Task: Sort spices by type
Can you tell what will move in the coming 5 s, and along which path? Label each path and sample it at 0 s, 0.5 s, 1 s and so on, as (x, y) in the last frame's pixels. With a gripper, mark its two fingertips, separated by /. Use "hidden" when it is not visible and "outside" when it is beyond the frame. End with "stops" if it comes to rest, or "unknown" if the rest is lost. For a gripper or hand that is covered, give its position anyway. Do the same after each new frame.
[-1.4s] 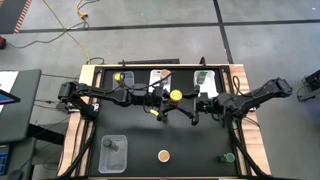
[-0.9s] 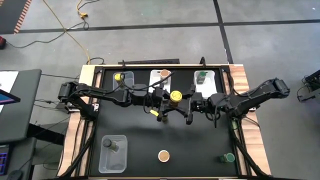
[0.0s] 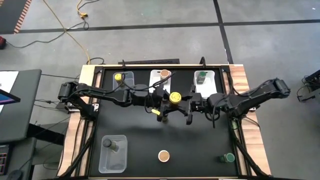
yellow-lidded spice jar: (174, 102) (177, 105) (180, 108) stops
robot's left gripper: (179, 99)/(179, 108) (177, 100)/(178, 110) (171, 94)/(172, 104) (177, 96)/(178, 106) (180, 95)/(180, 105) (179, 93)/(180, 104) (179, 94)/(181, 107) (179, 99)/(179, 112) (179, 97)/(179, 111) (179, 101)/(179, 114) (181, 105)/(181, 117)
robot's right gripper: (172, 105)/(173, 97) (180, 101)/(181, 93) (181, 110)/(182, 103) (178, 113)/(179, 106) stops

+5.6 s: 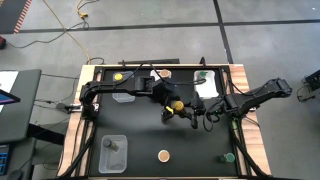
yellow-lidded spice jar: (181, 110) (181, 110) (181, 110) (181, 110) (180, 109) (175, 106) (161, 93) (142, 77) (131, 77) (127, 78) (128, 78)
robot's left gripper: (180, 101)/(180, 113) (180, 102)/(181, 113) (179, 104)/(180, 112) (179, 104)/(180, 112) (179, 104)/(180, 112) (179, 103)/(180, 111) (162, 89)/(163, 96) (136, 68)/(138, 74) (128, 77)/(130, 83) stops
robot's right gripper: (178, 113)/(179, 106) (178, 114)/(179, 106) (178, 114)/(179, 106) (178, 114)/(179, 106) (178, 114)/(180, 104) (190, 114)/(192, 101) (191, 114)/(195, 102) (188, 109)/(193, 99) (186, 104)/(192, 95) (186, 102)/(192, 93) (186, 102)/(191, 93)

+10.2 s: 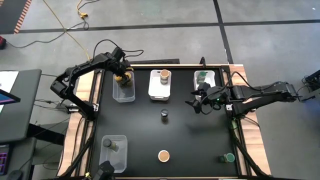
robot's left gripper: (127, 75)/(130, 81) (127, 72)/(130, 78) (126, 73)/(129, 79) (126, 73)/(130, 80) (124, 72)/(128, 79) (124, 64)/(128, 71) (131, 61)/(136, 67) (152, 79)/(155, 90) (152, 108)/(152, 121) (149, 127)/(146, 140) (144, 131)/(139, 144)
robot's right gripper: (185, 101)/(191, 92) (185, 101)/(191, 92) (185, 101)/(191, 92) (185, 101)/(191, 92) (185, 101)/(191, 92) (185, 101)/(191, 93) (185, 101)/(191, 93) (188, 107)/(195, 99) (186, 105)/(189, 93) (183, 117)/(186, 105) (204, 137)/(209, 126)

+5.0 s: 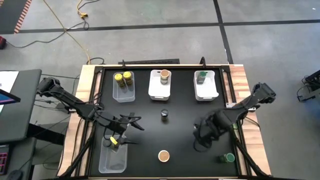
green-lidded spice jar: (226, 158) (226, 158) (226, 158) (226, 158) (226, 158) (226, 158) (226, 158) (227, 159) (226, 159) (225, 159) (219, 155)
robot's left gripper: (144, 131)/(139, 144) (144, 131)/(139, 143) (144, 128)/(141, 140) (144, 127)/(141, 139) (144, 126)/(142, 138) (144, 126)/(142, 138) (144, 125)/(142, 137) (145, 124)/(142, 136) (145, 124)/(142, 136) (145, 124)/(143, 136) (145, 121)/(144, 133)
robot's right gripper: (204, 137)/(209, 126) (225, 155)/(232, 144) (236, 159)/(234, 145) (231, 165)/(228, 152) (230, 163)/(228, 150) (231, 163)/(229, 149) (232, 164)/(229, 148) (230, 165)/(227, 150) (229, 164)/(225, 150) (229, 161)/(226, 151) (226, 159)/(225, 151)

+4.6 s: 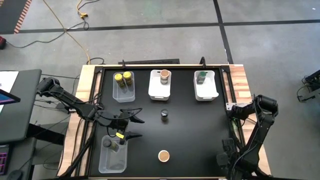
green-lidded spice jar: (225, 159) (218, 154) (201, 132) hidden hidden hidden hidden hidden hidden hidden hidden
robot's left gripper: (145, 124)/(143, 135) (146, 121)/(144, 133) (143, 112)/(140, 123) (138, 105)/(137, 115) (138, 99)/(138, 109) (137, 94)/(139, 105) (136, 88)/(139, 98) stops
robot's right gripper: (229, 160)/(226, 150) (224, 158)/(223, 150) (207, 142)/(210, 135) (195, 109)/(199, 102) (211, 78)/(214, 71) (213, 79)/(216, 73) (210, 82)/(212, 76) stops

